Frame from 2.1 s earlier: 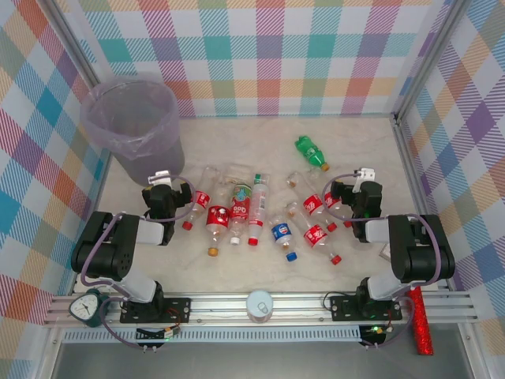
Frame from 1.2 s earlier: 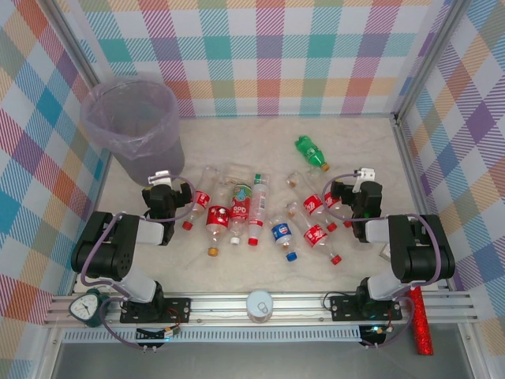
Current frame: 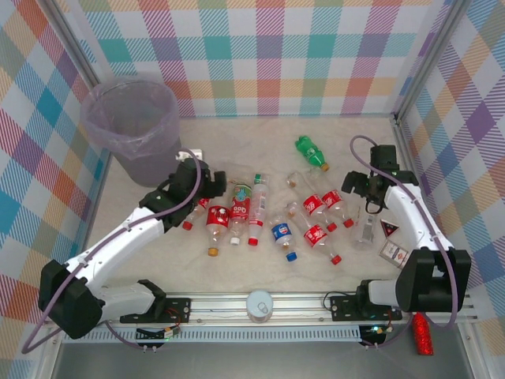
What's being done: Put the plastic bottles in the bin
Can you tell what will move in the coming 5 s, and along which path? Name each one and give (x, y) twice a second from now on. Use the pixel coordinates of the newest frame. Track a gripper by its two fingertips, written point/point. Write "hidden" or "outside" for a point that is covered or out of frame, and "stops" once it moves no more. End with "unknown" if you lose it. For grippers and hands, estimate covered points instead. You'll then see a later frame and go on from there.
clear bottle with white cap: (365, 222) (366, 205) (366, 188) (359, 172) (323, 155) (308, 152) (299, 158) (235, 102) (143, 80) (145, 104) hidden
robot's left gripper: (187, 177)/(218, 175) (226, 196)/(254, 196) (243, 191)/(270, 189) (273, 183)/(294, 181) (298, 176)/(316, 176) (310, 166)/(323, 168) (301, 171)/(313, 173) (225, 102)/(242, 101) (133, 97)/(151, 90) (136, 120)/(152, 116) (142, 136)/(158, 133)
robot's right gripper: (350, 187)/(377, 197) (354, 204)/(378, 217) (357, 206)/(373, 216) (350, 148)/(362, 158) (319, 145)/(325, 153) (306, 143)/(311, 150) (309, 137)/(319, 149) (319, 136)/(332, 149) (307, 138)/(320, 149) (309, 143)/(325, 153) (311, 143)/(328, 153)

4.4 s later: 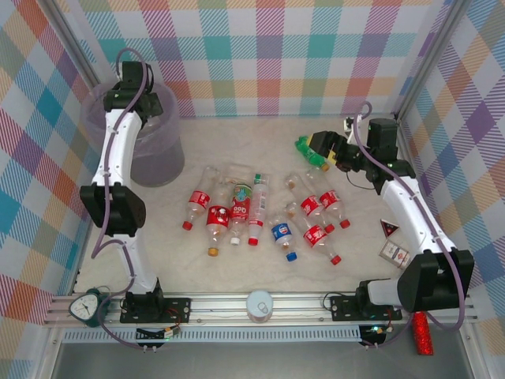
green bottle with yellow cap: (312, 152) (312, 152) (312, 152) (312, 152) (312, 152) (312, 152) (312, 152) (311, 152) (311, 152) (309, 158) (307, 165)
robot's left gripper: (133, 112)/(150, 107) (140, 133)/(156, 130) (141, 138)/(163, 133) (134, 130)/(160, 125) (117, 114)/(149, 107) (146, 138)/(178, 132) (221, 186)/(247, 182) (237, 187)/(259, 180) (245, 185)/(268, 178) (249, 173)/(268, 161) (274, 162)/(286, 149)
robot's right gripper: (308, 142)/(323, 153) (311, 143)/(327, 153) (311, 143)/(329, 154) (313, 145)/(332, 155) (325, 157)/(349, 166) (330, 181)/(351, 188) (317, 161)/(339, 163) (304, 153)/(325, 152) (303, 158)/(321, 158) (308, 154)/(322, 154) (312, 151)/(324, 152)

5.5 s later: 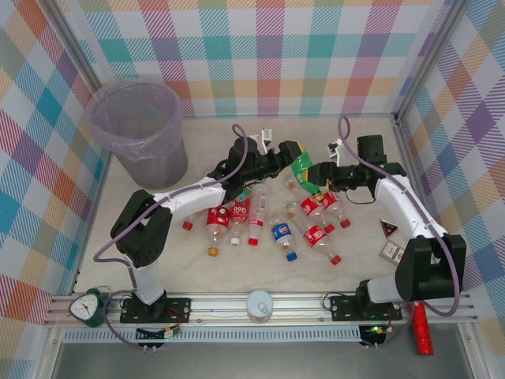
green bottle with yellow cap: (305, 170) (304, 174) (298, 166) (282, 151) (236, 128) (161, 102) (132, 96) hidden hidden hidden hidden
robot's left gripper: (291, 161)/(303, 150) (297, 169)/(309, 158) (299, 168)/(307, 160) (290, 156)/(299, 150) (234, 118)/(246, 113) (129, 90)/(142, 80) (120, 100)/(135, 94) (131, 125)/(146, 123) (139, 136)/(153, 135) (134, 138)/(158, 136) (123, 125)/(152, 122)
robot's right gripper: (304, 177)/(312, 181) (303, 177)/(310, 181) (300, 176)/(309, 181) (310, 177)/(326, 181) (315, 192)/(335, 197) (315, 190)/(334, 194) (317, 193)/(336, 196) (318, 194)/(337, 198) (323, 182)/(343, 188) (340, 159)/(361, 166) (337, 184)/(358, 192)

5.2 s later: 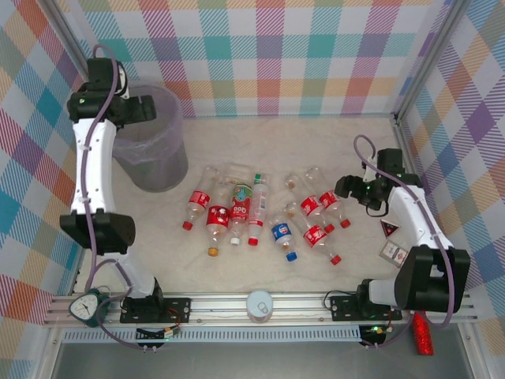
clear cola bottle with red label: (328, 197) (328, 196) (327, 195) (327, 194) (331, 185) (320, 174) (303, 172) (299, 168) (297, 159) (287, 148) (234, 117)
robot's left gripper: (114, 116)/(146, 111) (174, 146)/(203, 143) (235, 187)/(259, 184) (251, 190)/(272, 185) (260, 194)/(280, 188) (280, 177)/(300, 169) (294, 168)/(311, 159) (296, 166)/(307, 159) (294, 160)/(306, 155) (287, 137)/(299, 134) (238, 104)/(249, 102)
robot's right gripper: (338, 191)/(358, 199) (333, 199)/(350, 205) (330, 203)/(346, 208) (324, 207)/(342, 213) (328, 206)/(342, 210) (319, 187)/(330, 191) (297, 193)/(307, 197) (296, 192)/(307, 196) (304, 193)/(324, 197) (323, 193)/(345, 199) (321, 191)/(341, 198)

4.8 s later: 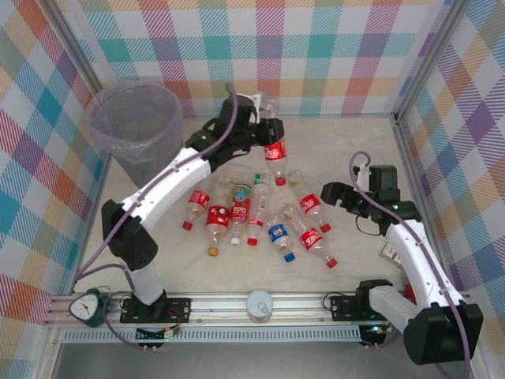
clear cola bottle with red label: (273, 140) (175, 84) (129, 93) (130, 110) (143, 129) (160, 155) hidden hidden hidden hidden hidden
clear cola bottle with red label: (308, 201) (308, 201) (308, 201) (308, 201) (308, 201) (308, 201) (308, 201) (308, 201) (308, 201) (310, 199) (317, 197)
gray bin with purple liner: (138, 135) (138, 135) (138, 135) (139, 137) (140, 139) (148, 142) (158, 143) stops
robot's left gripper: (268, 127)/(280, 126) (164, 74)/(176, 70) (98, 76)/(109, 71) (125, 110)/(136, 109) (142, 126)/(151, 125) (160, 139)/(168, 137) (173, 145)/(182, 144) (164, 144)/(185, 141) (146, 140)/(175, 137) (160, 141)/(190, 136) (171, 121)/(205, 121)
robot's right gripper: (324, 193)/(344, 200) (320, 191)/(340, 197) (320, 191)/(339, 198) (320, 194)/(339, 201) (320, 195)/(339, 202) (320, 196)/(339, 203) (319, 196)/(339, 204) (319, 197)/(338, 204) (311, 209)/(331, 215) (305, 211)/(328, 217) (312, 212)/(327, 216)

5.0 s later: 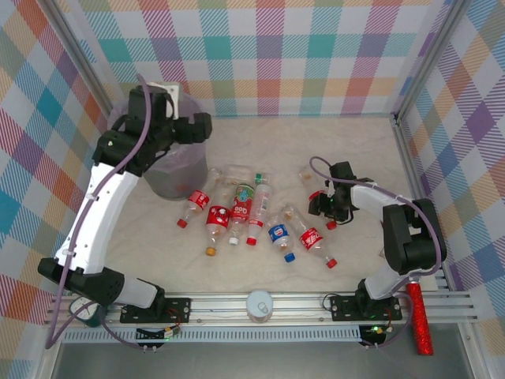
clear cola bottle with red label: (317, 197) (321, 184) (311, 176) (300, 174) (298, 170) (289, 156) (254, 132) (177, 99) (146, 99) (164, 123) (177, 141)
robot's left gripper: (170, 121)/(204, 121) (233, 144)/(261, 145) (273, 163)/(295, 157) (291, 167)/(306, 158) (294, 163)/(303, 158) (289, 147)/(299, 145) (257, 122)/(268, 122) (158, 81)/(169, 77) (136, 86)/(146, 81) (159, 112)/(168, 109) (174, 134)/(184, 131)
robot's right gripper: (312, 212)/(327, 216) (317, 200)/(330, 204) (306, 192)/(316, 197) (293, 193)/(301, 198) (291, 192)/(305, 199) (341, 154)/(367, 163) (335, 154)/(357, 165) (329, 152)/(349, 163) stops

